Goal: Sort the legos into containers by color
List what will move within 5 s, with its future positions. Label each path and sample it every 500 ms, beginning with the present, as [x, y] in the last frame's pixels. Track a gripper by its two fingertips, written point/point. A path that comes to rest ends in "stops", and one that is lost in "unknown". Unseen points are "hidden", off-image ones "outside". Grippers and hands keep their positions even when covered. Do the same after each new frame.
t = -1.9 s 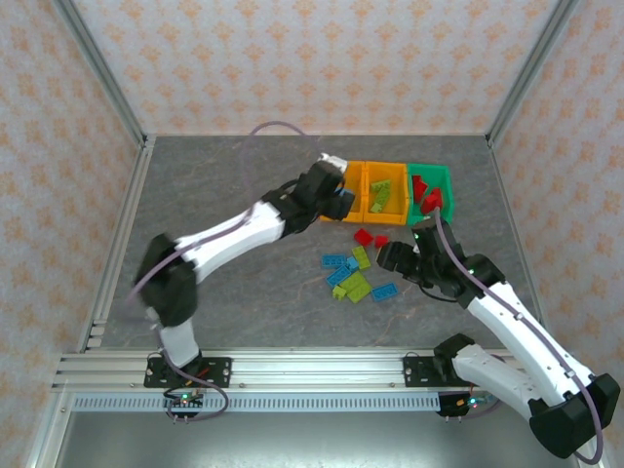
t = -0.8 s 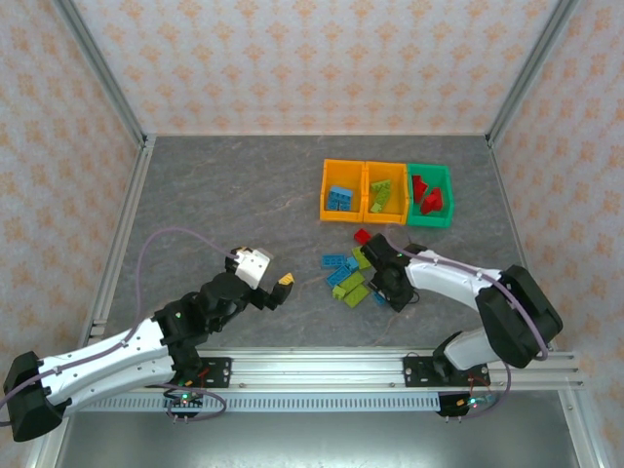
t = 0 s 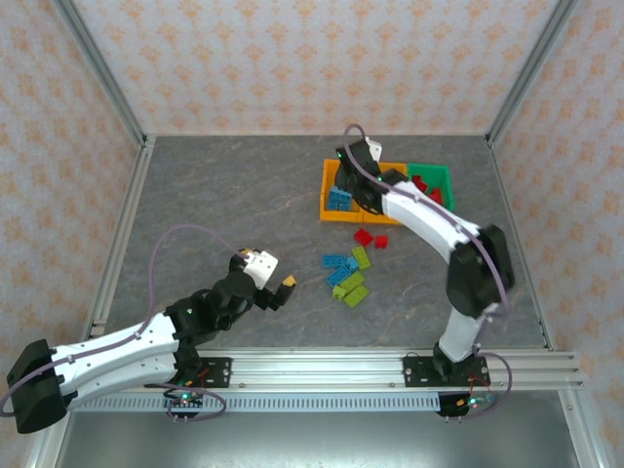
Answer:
red brick: [363, 237] [363, 237] hidden [363, 237] hidden hidden hidden [427, 187] stops
robot's right gripper: [346, 174]/[356, 178] [342, 174]/[361, 180] [359, 226]/[384, 230] [357, 235]/[384, 246] [355, 231]/[377, 245] [365, 240]/[377, 249] [398, 216]/[409, 226] [426, 172]/[442, 189] [410, 199]/[432, 216] [380, 237]/[404, 248] [382, 231]/[400, 238]

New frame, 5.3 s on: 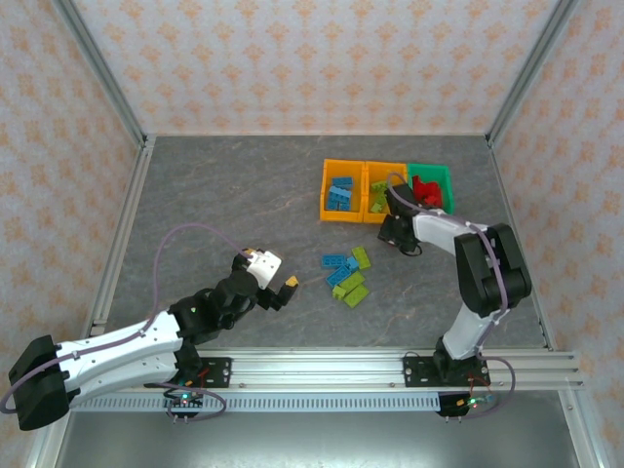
small red brick: [390, 239] hidden hidden [431, 187] [432, 187] [432, 187] [432, 187] hidden hidden hidden hidden
long green brick: [361, 257] [361, 257] [361, 257] [361, 257] [361, 257] [363, 258] [368, 261] [376, 242] [384, 219] [392, 195] [392, 195]
robot's left gripper: [261, 254]/[292, 276] [261, 254]/[292, 276] [261, 254]/[292, 276] [260, 253]/[292, 275] [260, 253]/[291, 275] [260, 254]/[292, 276] [260, 253]/[291, 275] [260, 253]/[291, 275] [259, 253]/[291, 275] [262, 247]/[297, 262] [308, 252]/[339, 248]
robot's right gripper: [387, 235]/[399, 241] [414, 223]/[422, 229] [433, 171]/[444, 182] [417, 187]/[437, 203] [361, 250]/[388, 261] [352, 256]/[376, 264] [365, 260]/[377, 265] [385, 225]/[393, 230] [383, 176]/[397, 183] [380, 208]/[400, 216] [375, 263]/[398, 269]

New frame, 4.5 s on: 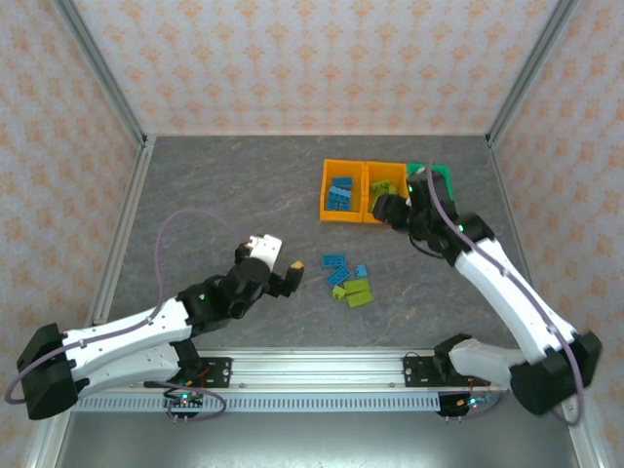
long blue brick: [333, 260] hidden hidden hidden hidden hidden hidden [345, 186] stops
robot's left gripper: [262, 247]/[297, 263] [308, 251]/[339, 247] [312, 261]/[342, 257] [323, 259]/[339, 258] [339, 227]/[348, 227] [339, 164]/[348, 163] [320, 167]/[347, 167] [293, 240]/[316, 255] [282, 263]/[305, 288] [278, 263]/[303, 291] [275, 263]/[301, 289]
robot's right gripper: [381, 206]/[400, 215] [375, 263]/[398, 269] [376, 263]/[403, 270] [377, 265]/[403, 273] [372, 260]/[395, 268] [378, 256]/[401, 266] [379, 258]/[403, 268] [360, 267]/[379, 271] [360, 264]/[366, 265] [356, 188]/[362, 189] [345, 173]/[362, 174]

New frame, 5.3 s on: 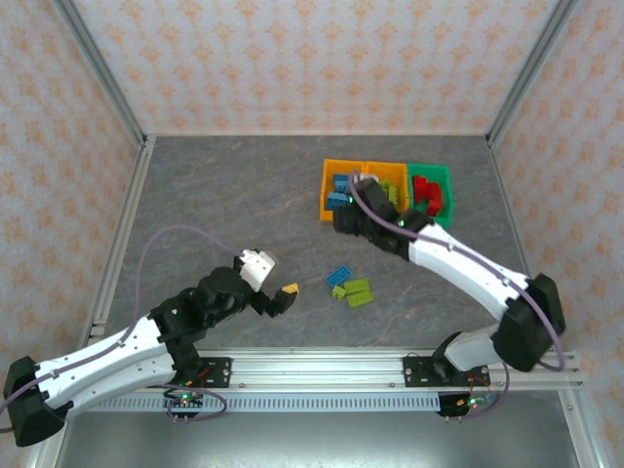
long blue brick: [338, 276] hidden hidden hidden hidden [341, 179] stops
robot's left gripper: [267, 258]/[295, 284] [259, 256]/[289, 280] [259, 257]/[289, 281] [260, 257]/[290, 281] [260, 257]/[289, 281] [264, 258]/[292, 283] [265, 258]/[293, 283] [265, 259]/[294, 283] [265, 259]/[294, 283] [265, 259]/[294, 283] [287, 252]/[317, 271]
robot's right gripper: [342, 214]/[364, 213] [326, 283]/[355, 266] [327, 280]/[344, 271] [332, 196]/[353, 194] [329, 172]/[359, 171] [331, 234]/[360, 227] [330, 297]/[349, 284] [332, 294]/[338, 290] [354, 241]/[359, 241] [371, 177]/[392, 184] [393, 213]/[418, 222]

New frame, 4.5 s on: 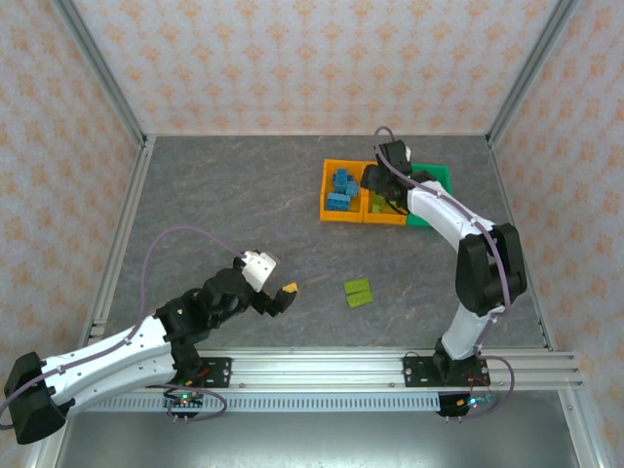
long green brick: [356, 286] hidden hidden hidden hidden hidden hidden [388, 205] stops
long green brick: [360, 298] [360, 298] [360, 298] [360, 298] [360, 298] [360, 298] [360, 298] [360, 298] [360, 298] [360, 298] [366, 278]
robot's left gripper: [265, 259]/[294, 283] [285, 253]/[316, 272] [340, 272]/[368, 278] [339, 283]/[372, 278] [341, 287]/[365, 284] [349, 275]/[370, 275] [368, 189]/[389, 188] [369, 168]/[401, 171] [324, 172]/[359, 180] [258, 253]/[290, 274] [264, 258]/[292, 283]
robot's right gripper: [371, 178]/[392, 184] [392, 212]/[417, 222] [401, 241]/[427, 252] [402, 244]/[429, 255] [403, 246]/[429, 257] [409, 243]/[436, 255] [423, 240]/[448, 256] [428, 241]/[452, 257] [406, 249]/[429, 263] [353, 284]/[378, 303] [361, 296]/[371, 309]

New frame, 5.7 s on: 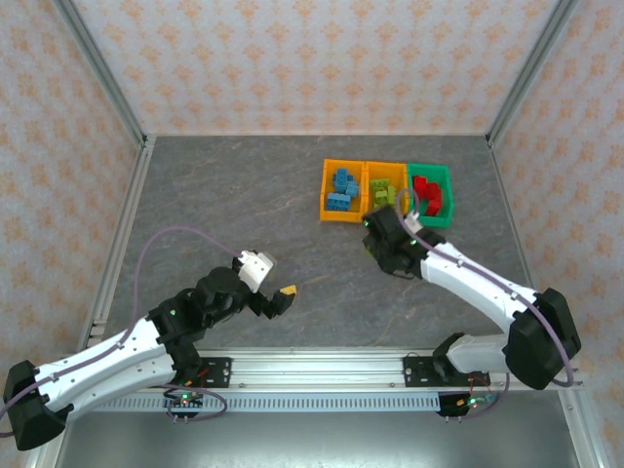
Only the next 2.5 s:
long green brick: [375, 250] [381, 200] [382, 190] stops
robot's left gripper: [266, 260]/[293, 286] [266, 260]/[293, 286] [245, 249]/[279, 267] [175, 235]/[214, 229] [182, 227]/[217, 222] unknown
robot's right gripper: [374, 240]/[381, 249] [381, 172]/[392, 179] [402, 181]/[424, 194] [436, 237]/[470, 250] [433, 218]/[465, 230] unknown

